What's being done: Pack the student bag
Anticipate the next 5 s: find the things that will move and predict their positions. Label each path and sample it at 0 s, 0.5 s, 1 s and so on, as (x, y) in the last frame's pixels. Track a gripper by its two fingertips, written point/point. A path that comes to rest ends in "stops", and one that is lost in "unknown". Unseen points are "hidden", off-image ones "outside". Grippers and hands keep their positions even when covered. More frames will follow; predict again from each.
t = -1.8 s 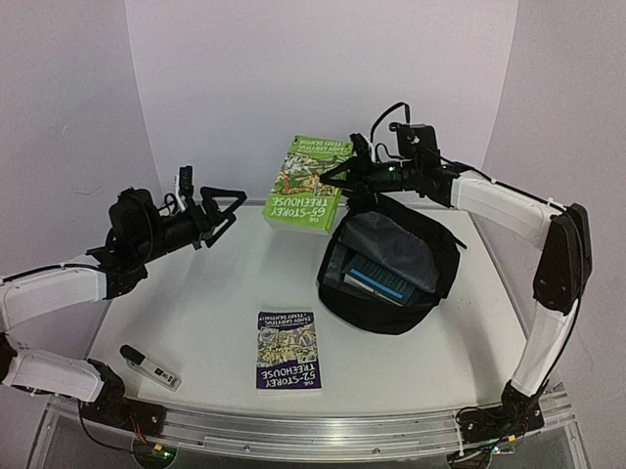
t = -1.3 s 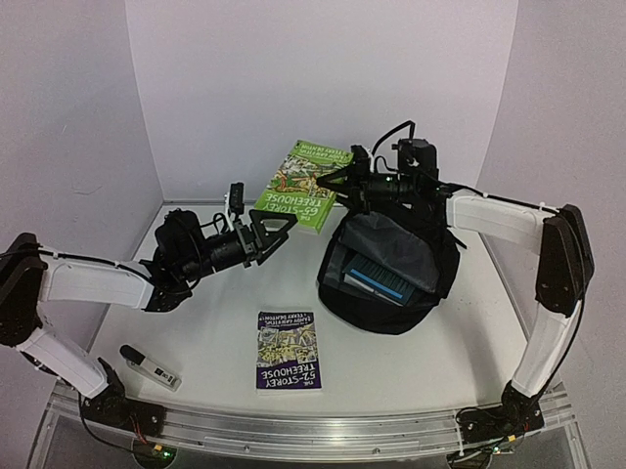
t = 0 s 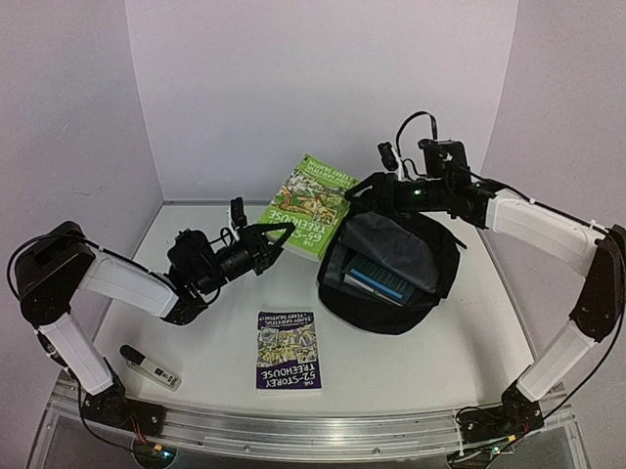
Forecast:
green 65-Storey Treehouse book: (309, 206) (299, 226) (305, 242) (313, 263) (347, 263) (369, 254) (363, 263) stops
blue book: (382, 276) (382, 276) (382, 276) (381, 276) (374, 276) (371, 277) stops
left gripper: (294, 227)/(289, 240) (283, 244)/(278, 257) (286, 257)/(280, 269) (295, 274)/(289, 285) (332, 267)/(326, 279) (357, 254)/(351, 265) (359, 261)/(352, 271) (360, 259)/(352, 269) (357, 259)/(337, 273) (313, 288)/(291, 301) (278, 322)/(261, 333)
right gripper: (344, 194)/(352, 210) (380, 249)/(387, 256) (393, 268)/(400, 273) (396, 257)/(400, 260) (394, 244)/(398, 247) (393, 241)/(398, 244) (393, 241)/(398, 244) (393, 241)/(398, 244) (394, 241)/(399, 244) (372, 258)/(384, 260) (336, 311)/(350, 312)

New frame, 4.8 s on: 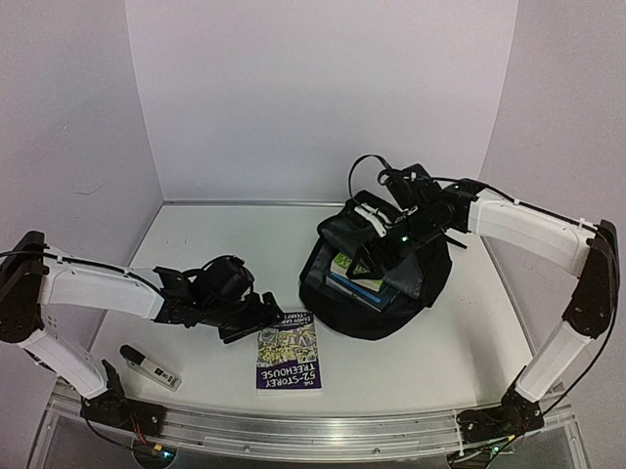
purple 52-Storey Treehouse book: (288, 351) (288, 351) (290, 351) (293, 351) (295, 350) (289, 346) (287, 331) (295, 319) (302, 314) (305, 312) (317, 313)
left gripper: (284, 317)/(264, 328) (271, 329)/(258, 338) (273, 331)/(262, 340) (274, 332)/(265, 341) (276, 333)/(268, 343) (274, 331)/(267, 341) (274, 316)/(269, 325) (283, 303)/(279, 309) (289, 296)/(285, 303) (292, 295)/(288, 301) (306, 295)/(302, 301)
right gripper: (347, 276)/(368, 277) (323, 352)/(330, 352) (320, 359)/(327, 361) (317, 366)/(323, 369) (314, 372)/(320, 377) (305, 362)/(311, 367) (311, 303)/(321, 308) (321, 267)/(332, 273) (332, 273)/(339, 280) (339, 271)/(346, 278) (341, 276)/(346, 282)

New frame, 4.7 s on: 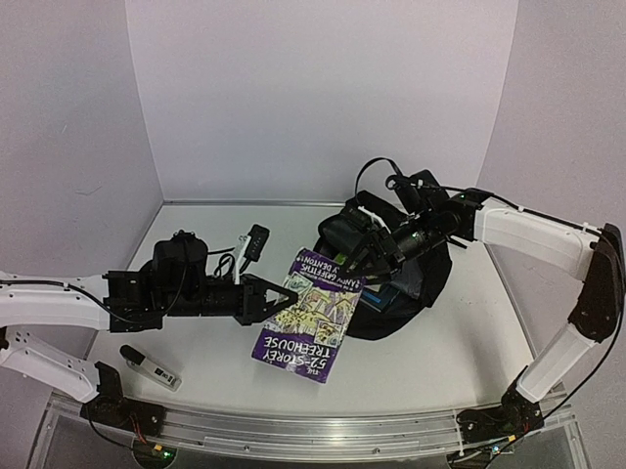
purple 52-Storey Treehouse book: (310, 315) (324, 312) (331, 262) (326, 221) (322, 223) (322, 229) (311, 237) (284, 244) (269, 247) (269, 254) (282, 272)
left gripper: (298, 297)/(294, 303) (312, 294)/(308, 300) (290, 260)/(277, 280) (304, 278)/(296, 288) (306, 270)/(298, 279) (304, 257)/(298, 265) (294, 259)/(290, 267) (272, 265)/(268, 272) (259, 267)/(255, 274) (258, 274)/(254, 281) (269, 288)/(265, 294)
right gripper: (338, 273)/(345, 279) (342, 278)/(347, 283) (353, 232)/(358, 236) (353, 192)/(358, 198) (350, 195)/(354, 201) (350, 201)/(355, 207) (349, 204)/(360, 214) (354, 235)/(369, 244) (362, 264)/(373, 269) (366, 267)/(372, 271) (371, 256)/(376, 259)

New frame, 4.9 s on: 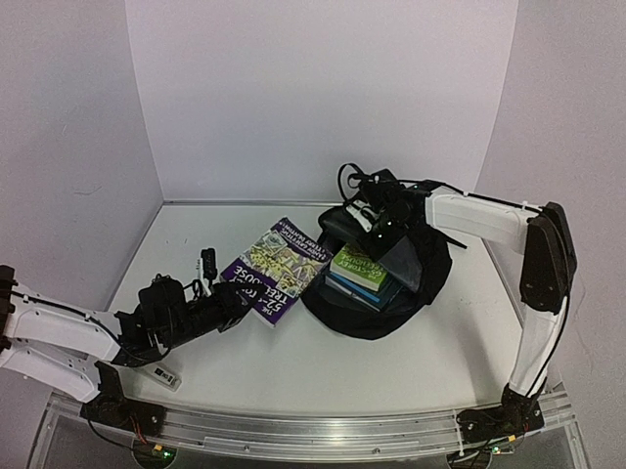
purple 52-Storey Treehouse book: (277, 272) (313, 273) (339, 262) (357, 254) (353, 266) (354, 266) (361, 261) (366, 253) stops
left gripper: (265, 288)/(261, 294) (296, 286)/(292, 293) (326, 270)/(321, 278) (346, 253)/(338, 267) (329, 260)/(319, 285) (328, 262)/(317, 287) (345, 269)/(330, 285) (352, 260)/(343, 275) (326, 247)/(304, 265) (304, 251)/(279, 265) (297, 261)/(273, 272)
right gripper: (371, 258)/(376, 261) (374, 243)/(378, 246) (372, 241)/(377, 244) (371, 241)/(376, 244) (371, 241)/(376, 244) (371, 241)/(376, 244) (372, 241)/(377, 243) (385, 221)/(390, 224) (370, 232)/(378, 236) (369, 218)/(382, 223) (381, 235)/(391, 239)

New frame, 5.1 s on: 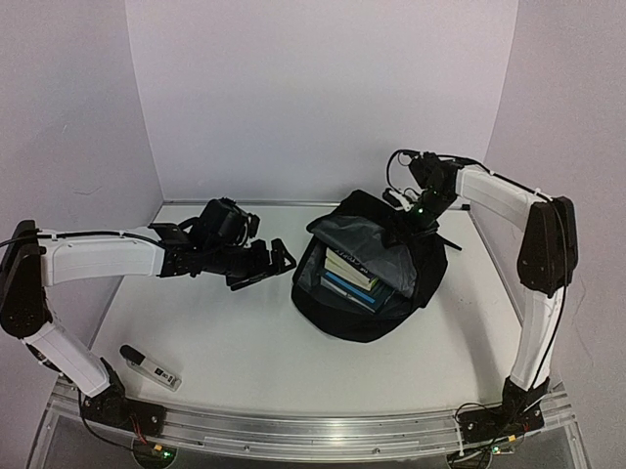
black backpack: (370, 267) (370, 267) (370, 267) (370, 267) (370, 267) (370, 267) (363, 270) (353, 270) stops
left gripper: (296, 264)/(272, 275) (296, 258)/(272, 269) (296, 252)/(273, 263) (309, 271)/(293, 280) (316, 278)/(304, 287) (314, 278)/(308, 284) (311, 278)/(306, 283) (309, 279)/(304, 284) (302, 293)/(297, 298) (290, 303)/(282, 310) (311, 299)/(300, 309)
right gripper: (384, 242)/(393, 245) (377, 264)/(385, 267) (370, 285)/(377, 289) (399, 274)/(406, 278) (409, 277)/(415, 281) (410, 283)/(415, 286) (398, 297)/(403, 300) (374, 290)/(379, 293) (362, 292)/(367, 295) (358, 296)/(363, 299) (353, 289)/(358, 293)

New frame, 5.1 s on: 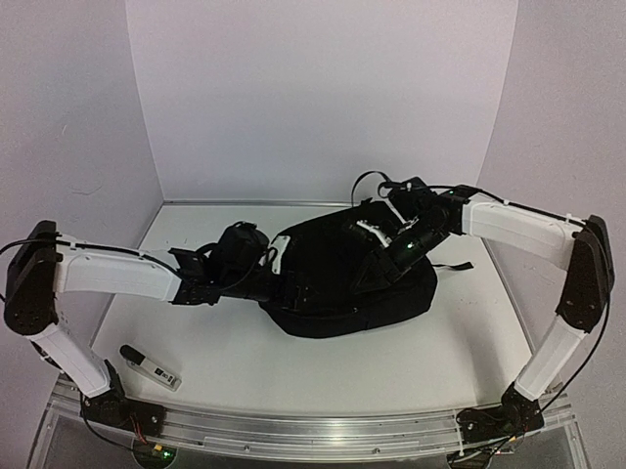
left gripper: (316, 298)/(304, 309) (339, 295)/(327, 305) (345, 302)/(332, 311) (352, 307)/(341, 314) (353, 307)/(343, 313) (352, 307)/(343, 313) (346, 305)/(339, 312) (344, 303)/(336, 309) (328, 300)/(321, 307) (307, 298)/(302, 304) (296, 297)/(291, 302)
right gripper: (352, 288)/(358, 292) (394, 285)/(400, 289) (396, 290)/(402, 294) (398, 290)/(404, 294) (397, 298)/(403, 301) (391, 301)/(397, 304) (376, 313)/(383, 316) (357, 309)/(363, 312) (361, 299)/(367, 303) (375, 289)/(380, 293) (382, 284)/(387, 288)

